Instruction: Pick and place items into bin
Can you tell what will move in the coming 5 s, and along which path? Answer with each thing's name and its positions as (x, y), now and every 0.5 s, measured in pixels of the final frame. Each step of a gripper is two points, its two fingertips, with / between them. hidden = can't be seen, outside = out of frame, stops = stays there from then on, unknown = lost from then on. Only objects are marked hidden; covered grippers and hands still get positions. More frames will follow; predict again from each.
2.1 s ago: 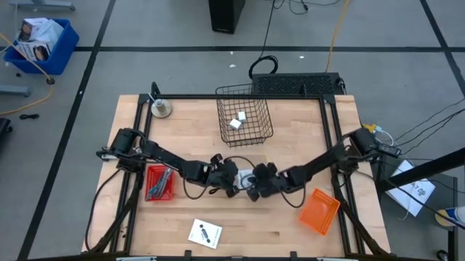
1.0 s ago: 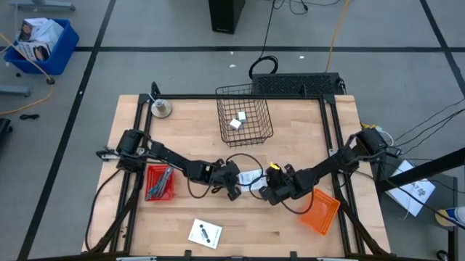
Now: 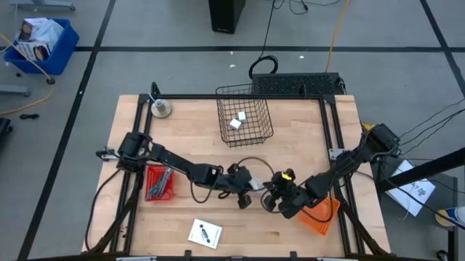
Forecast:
flat white product box: (251, 187) (252, 192) stops
robot's left gripper: (254, 186)/(255, 187) (255, 185)/(255, 186) (267, 182)/(267, 183) (253, 191)/(253, 193) (239, 196)/(240, 197) (242, 200)/(242, 201) (243, 197)/(244, 199) (247, 190)/(248, 192) (246, 193)/(247, 194) (241, 194)/(241, 195) (242, 184)/(242, 185)
robot's right gripper: (263, 184)/(263, 184) (255, 186)/(255, 186) (254, 196)/(254, 196) (260, 199)/(260, 199) (271, 189)/(271, 189) (258, 191)/(258, 191) stops

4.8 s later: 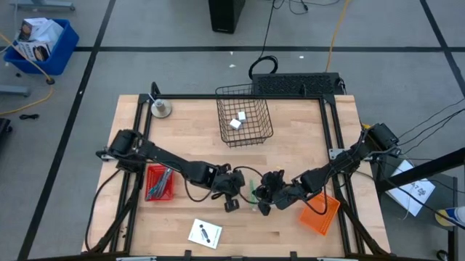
flat white product box: (254, 195) (254, 195) (254, 196) (254, 196) (254, 197) (253, 199) (253, 200) (254, 200) (257, 202) (260, 204) (264, 206)
robot's left gripper: (240, 190)/(241, 191) (238, 181)/(238, 182) (241, 179)/(241, 180) (249, 175)/(244, 183) (252, 180)/(247, 187) (253, 179)/(246, 184) (253, 185)/(246, 189) (255, 186)/(247, 190) (252, 193)/(250, 194) (257, 188)/(257, 188) (255, 186)/(255, 187)
robot's right gripper: (255, 193)/(255, 193) (256, 193)/(256, 193) (255, 196)/(255, 196) (255, 196)/(255, 196) (255, 198)/(255, 198) (254, 199)/(254, 199) (254, 198)/(254, 198) (253, 199)/(253, 199) (253, 199)/(253, 199) (257, 195)/(257, 195) (266, 205)/(266, 205)

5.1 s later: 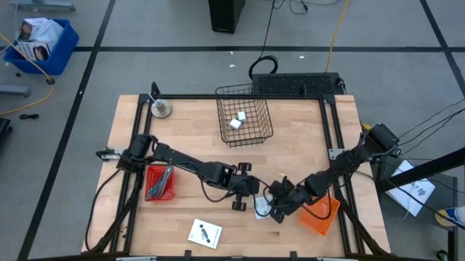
flat white product box: (265, 206) (256, 195) (257, 186) (256, 180) (256, 179) (254, 181) (251, 186) (263, 209) (274, 232) (278, 241) (277, 238)
robot's left gripper: (253, 189)/(253, 189) (250, 194)/(250, 196) (251, 186)/(251, 187) (248, 172)/(248, 173) (244, 170)/(244, 170) (246, 189)/(246, 189) (247, 192)/(247, 192) (246, 190)/(246, 191) (248, 186)/(248, 186) (249, 186)/(249, 186) (250, 181)/(250, 182)
robot's right gripper: (268, 205)/(268, 205) (265, 189)/(265, 189) (259, 184)/(259, 184) (267, 186)/(267, 186) (265, 186)/(265, 186) (260, 176)/(260, 176) (254, 180)/(254, 180) (249, 182)/(249, 182) (250, 193)/(250, 193) (258, 206)/(258, 206) (277, 230)/(277, 230)

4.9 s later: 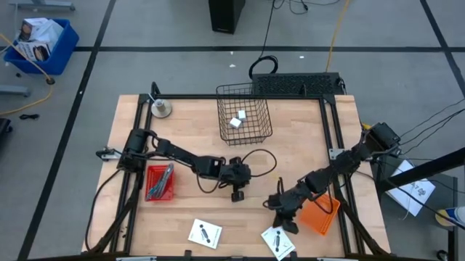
flat white product box: (278, 241) (270, 227) (262, 213) (254, 199) (254, 199) (254, 198) (255, 198) (254, 200) (252, 202) (251, 203) (258, 208)
robot's left gripper: (249, 182)/(250, 183) (250, 181)/(250, 182) (250, 182)/(250, 183) (250, 179)/(251, 181) (250, 181)/(250, 182) (243, 193)/(243, 194) (241, 196)/(241, 198) (242, 196)/(242, 198) (241, 196)/(242, 198) (245, 196)/(246, 197) (251, 197)/(252, 198)
robot's right gripper: (273, 229)/(273, 229) (276, 234)/(276, 234) (264, 208)/(264, 208) (257, 188)/(257, 188) (250, 189)/(250, 189) (260, 188)/(260, 188) (264, 189)/(264, 189) (258, 192)/(258, 192) (256, 194)/(256, 194) (254, 194)/(254, 194) (259, 192)/(259, 192)

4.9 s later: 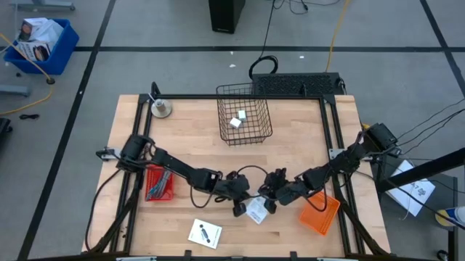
flat white product box: (258, 208) (258, 206) (257, 203) (256, 197) (258, 197) (256, 196) (255, 196) (254, 197) stops
robot's left gripper: (250, 196)/(251, 198) (250, 201)/(250, 203) (250, 195)/(251, 196) (245, 188)/(246, 189) (246, 189)/(247, 191) (248, 196)/(248, 198) (246, 197)/(247, 199) (249, 199)/(249, 201) stops
robot's right gripper: (258, 192)/(258, 192) (266, 205)/(266, 205) (264, 197)/(264, 197) (268, 204)/(268, 204) (270, 214)/(270, 214) (268, 203)/(268, 203) (255, 196)/(255, 196) stops

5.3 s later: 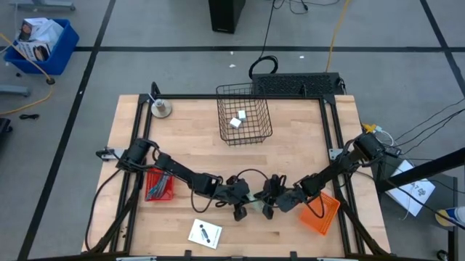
flat white product box: (254, 201) (253, 199) (259, 197) (265, 192) (267, 190) (268, 191) (268, 194) (261, 197) (259, 199) (256, 199) (255, 199)
robot's left gripper: (251, 200)/(251, 201) (250, 201)/(251, 202) (251, 201)/(251, 203) (254, 197)/(254, 198) (257, 186)/(257, 187) (258, 185)/(258, 186) (258, 184)/(259, 185) (251, 187)/(251, 188) (248, 207)/(248, 208) (245, 198)/(245, 200) (245, 199)/(245, 200)
robot's right gripper: (254, 197)/(254, 197) (254, 197)/(254, 197) (254, 197)/(254, 197) (262, 185)/(262, 185) (274, 183)/(274, 183) (277, 184)/(277, 184) (278, 188)/(278, 188) (266, 187)/(266, 187) (269, 188)/(269, 188) (260, 191)/(260, 191) (255, 189)/(255, 189)

